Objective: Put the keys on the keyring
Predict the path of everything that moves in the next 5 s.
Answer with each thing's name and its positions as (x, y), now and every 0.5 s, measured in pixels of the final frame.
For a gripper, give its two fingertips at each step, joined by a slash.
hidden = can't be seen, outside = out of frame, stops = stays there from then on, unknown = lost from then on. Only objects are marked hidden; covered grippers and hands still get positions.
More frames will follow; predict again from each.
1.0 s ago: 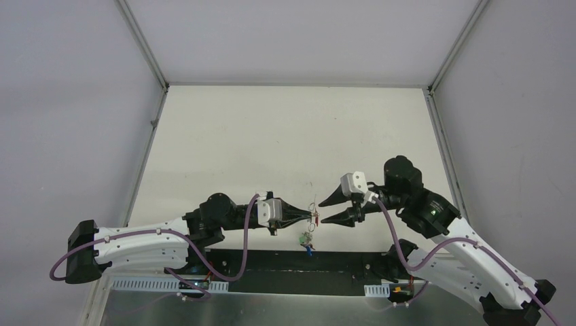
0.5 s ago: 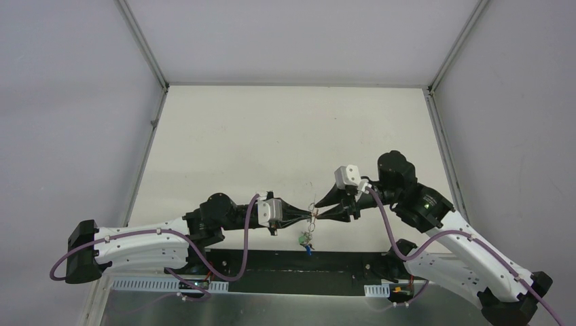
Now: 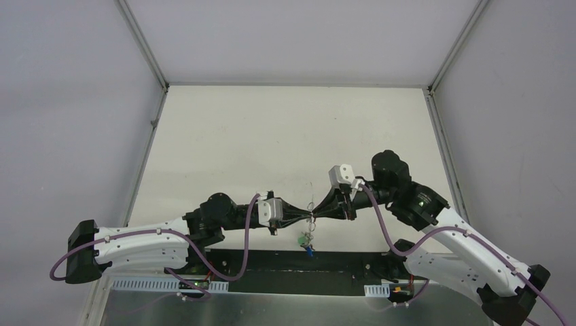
red-tagged key: (314, 214) (318, 216) (317, 241) (318, 241) (320, 241) (318, 217) stops
blue-tagged key: (310, 252) (312, 247) (313, 250) (315, 252) (317, 251) (318, 248) (320, 244) (319, 245) stops
robot's right gripper: (312, 214)/(312, 212) (316, 211)/(316, 211) (320, 217)/(320, 217) (321, 217)/(321, 217) (321, 218)/(320, 215) (329, 224)/(328, 207) (323, 217)/(322, 204) (320, 214)/(319, 207) (319, 212)/(319, 211) stops

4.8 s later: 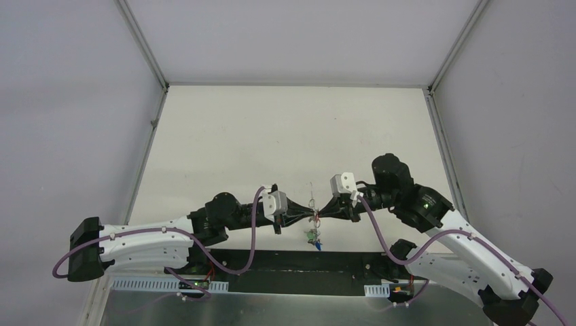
large metal keyring plate: (313, 213) (311, 213) (312, 211) (307, 211) (283, 205) (283, 201) (274, 196) stops
red-tagged key: (317, 213) (317, 213) (319, 210) (313, 207) (290, 201) (295, 191) (275, 213) (268, 221) stops
green-tagged key: (311, 235) (305, 239) (310, 234) (309, 233) (275, 231) (264, 218) (252, 220) stops
blue-tagged key: (318, 246) (311, 246) (317, 241) (315, 239) (286, 234) (286, 229) (291, 216) stops
black-tagged key: (312, 241) (305, 242) (311, 238) (309, 236) (278, 233) (272, 229) (275, 227) stops
robot's left gripper: (315, 210)/(315, 210) (315, 210)/(315, 210) (314, 206)/(314, 206) (310, 205)/(310, 205) (282, 199)/(282, 199) (297, 195)/(297, 195) (280, 161)/(294, 170) (222, 146)/(244, 149) (206, 159)/(228, 160) (205, 155)/(226, 156) (206, 151)/(227, 154)
robot's right gripper: (318, 215)/(318, 215) (317, 215)/(317, 215) (323, 224)/(320, 203) (323, 224)/(322, 196) (319, 222)/(319, 188) (310, 208)/(316, 180) (320, 179)/(337, 164) (347, 168)/(369, 165) (362, 165)/(386, 164) (368, 155)/(392, 155) (370, 156)/(393, 157)

